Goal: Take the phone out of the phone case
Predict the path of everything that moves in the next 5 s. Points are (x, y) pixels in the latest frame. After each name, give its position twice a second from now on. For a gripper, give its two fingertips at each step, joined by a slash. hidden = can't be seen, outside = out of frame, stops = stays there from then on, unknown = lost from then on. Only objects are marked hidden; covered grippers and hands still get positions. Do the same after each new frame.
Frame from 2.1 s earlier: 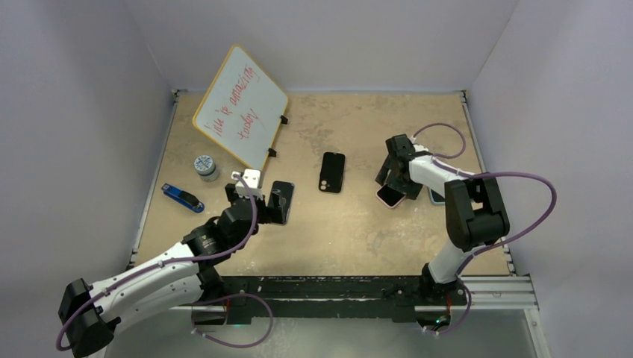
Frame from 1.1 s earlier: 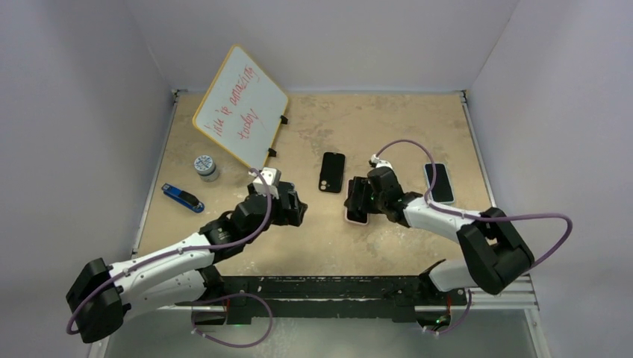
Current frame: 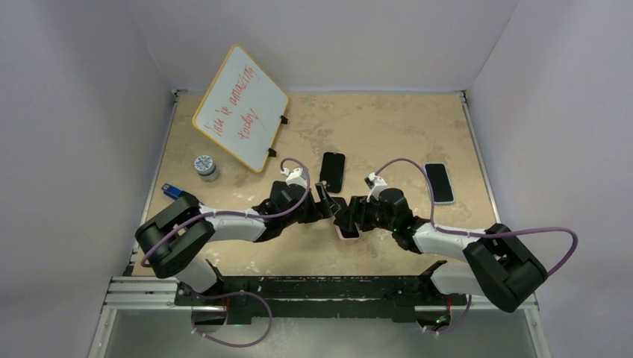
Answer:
pink phone case: (344, 218) (343, 216) (323, 201) (298, 187) (296, 184) (294, 180) (294, 176) (300, 173) (301, 175) (299, 175) (290, 179)
black smartphone: (344, 218) (343, 216) (323, 201) (298, 187) (296, 184) (294, 180) (294, 176) (300, 173) (301, 175) (299, 175) (290, 179)
robot's left gripper: (319, 211)/(339, 206) (338, 209)/(341, 209) (319, 198)/(321, 198) (290, 180)/(292, 180) (284, 175)/(285, 175) (283, 173)/(283, 172) (285, 174)/(284, 173) (291, 169)/(291, 168) (290, 170)/(291, 169) stops
robot's right gripper: (335, 221)/(350, 219) (336, 222)/(351, 219) (333, 214)/(348, 209) (328, 209)/(342, 199) (310, 208)/(318, 195) (297, 209)/(300, 199) (299, 206)/(299, 205) (303, 202)/(304, 200) (305, 203)/(306, 200) (299, 206)/(299, 204) (295, 212)/(294, 210)

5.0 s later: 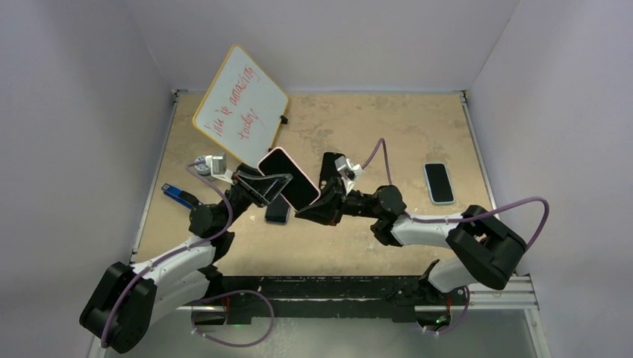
pink phone case: (289, 179) (288, 182) (293, 181) (295, 180) (296, 182) (298, 190) (299, 196) (301, 193) (297, 191) (292, 193) (290, 195)
black smartphone: (289, 179) (288, 182) (293, 181) (295, 180) (296, 182) (298, 190) (299, 196) (301, 193) (297, 191) (292, 193) (290, 195)
robot's left gripper: (290, 170)/(291, 174) (290, 175)/(290, 176) (297, 175)/(297, 176) (302, 176)/(303, 177) (301, 179)/(303, 181) (305, 190)/(306, 193) (306, 193)/(306, 196) (310, 188)/(310, 191) (305, 188)/(305, 190) (299, 188)/(299, 191) (299, 193)/(298, 196)
robot's right gripper: (295, 212)/(294, 210) (295, 213)/(295, 211) (300, 210)/(301, 207) (307, 207)/(309, 201) (310, 227)/(312, 206) (308, 227)/(308, 207) (306, 219)/(306, 213) (305, 213)/(304, 209) (300, 209)/(300, 204) (305, 225)/(303, 211) (301, 220)/(299, 208)

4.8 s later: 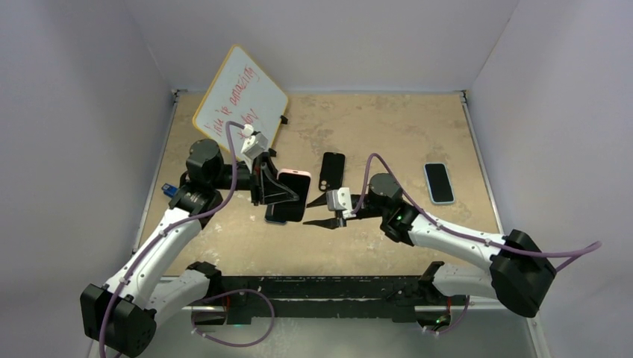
pink phone case: (291, 196) (290, 195) (290, 194) (302, 194) (311, 193) (320, 196) (323, 199) (323, 205) (327, 209) stops
black smartphone: (291, 196) (290, 195) (290, 194) (302, 194) (311, 193) (320, 196) (323, 199) (323, 205) (327, 209) stops
robot's left gripper: (299, 192)/(299, 195) (299, 193)/(298, 196) (300, 192)/(299, 195) (311, 191)/(311, 194) (319, 191)/(319, 193) (329, 193)/(330, 194) (323, 189)/(333, 193) (299, 192)/(319, 197) (290, 196)/(313, 207) (314, 208)/(332, 226) (326, 213)/(338, 230)
robot's right gripper: (302, 222)/(301, 209) (300, 217)/(299, 212) (299, 216)/(299, 211) (304, 212)/(305, 208) (313, 209)/(313, 205) (323, 211)/(324, 211) (327, 213)/(327, 213) (333, 216)/(333, 216) (338, 220)/(338, 220) stops

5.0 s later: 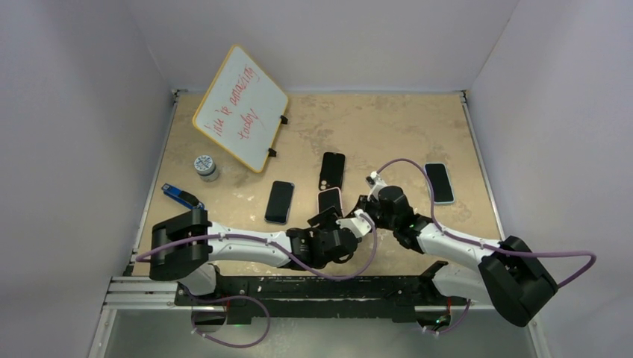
pink phone case: (331, 211) (331, 207) (330, 206) (330, 208) (331, 210) (336, 207) (357, 190) (360, 172) (353, 174) stops
black smartphone: (331, 211) (331, 207) (329, 206) (327, 208) (323, 210) (309, 210) (292, 204) (290, 203) (296, 206) (302, 208) (302, 202)
robot's left gripper: (326, 213)/(338, 230) (329, 214)/(338, 228) (321, 201)/(331, 213) (320, 204)/(328, 213) (320, 211)/(321, 212) (321, 206)/(323, 208) (299, 197)/(301, 198) (290, 200)/(292, 201) (294, 203)/(296, 204) (298, 208)/(300, 210) (303, 203)/(304, 204)
robot's right gripper: (340, 223)/(341, 223) (339, 221)/(339, 221) (335, 216)/(336, 216) (334, 218)/(335, 218) (333, 222)/(334, 222) (341, 222)/(341, 222) (369, 204)/(369, 204) (366, 184)/(366, 184) (355, 184)/(363, 187) (354, 179)/(373, 183) (356, 182)/(376, 185)

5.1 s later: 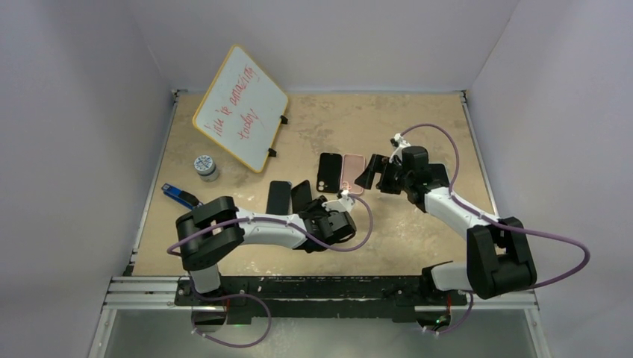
robot's left gripper: (301, 204)/(304, 207) (295, 210)/(302, 219) (293, 204)/(304, 217) (294, 206)/(308, 222) (293, 211)/(309, 227) (301, 201)/(323, 217) (296, 197)/(318, 212) (287, 195)/(310, 208) (286, 187)/(312, 199) (267, 185)/(297, 191) (261, 183)/(292, 188)
robot's right gripper: (357, 181)/(376, 184) (357, 185)/(376, 188) (357, 187)/(376, 189) (358, 188)/(378, 190) (362, 192)/(382, 195) (366, 193)/(389, 196) (371, 191)/(396, 194) (375, 187)/(401, 191) (395, 181)/(421, 189) (433, 173)/(455, 190) (433, 171)/(454, 187)

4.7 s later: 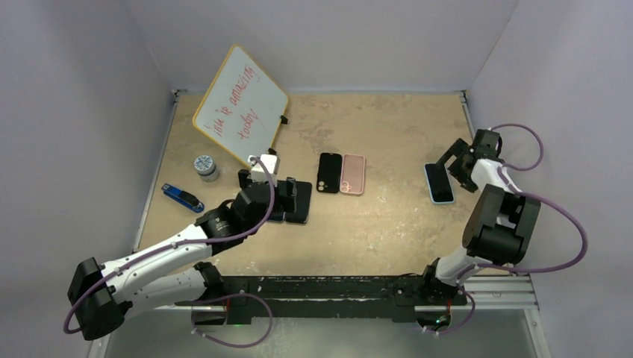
phone in light blue case: (439, 184) (439, 184) (432, 183) (432, 183) (432, 183) (432, 183) (410, 186) (383, 188) (362, 192) (352, 197) (343, 197)
robot's left gripper: (264, 183)/(294, 189) (260, 183)/(292, 188) (261, 182)/(292, 188) (261, 183)/(292, 188) (262, 183)/(293, 188) (263, 183)/(294, 189) (272, 186)/(301, 193) (292, 191)/(319, 197) (315, 187)/(341, 191) (334, 188)/(351, 189) (346, 188)/(348, 188)
robot's right gripper: (440, 167)/(462, 184) (431, 172)/(452, 187) (415, 178)/(438, 189) (425, 173)/(450, 184) (421, 178)/(446, 188) (420, 180)/(442, 187) (401, 183)/(419, 188) (370, 191)/(386, 192) (352, 197)/(366, 193) (343, 202)/(355, 195) (344, 203)/(357, 194)

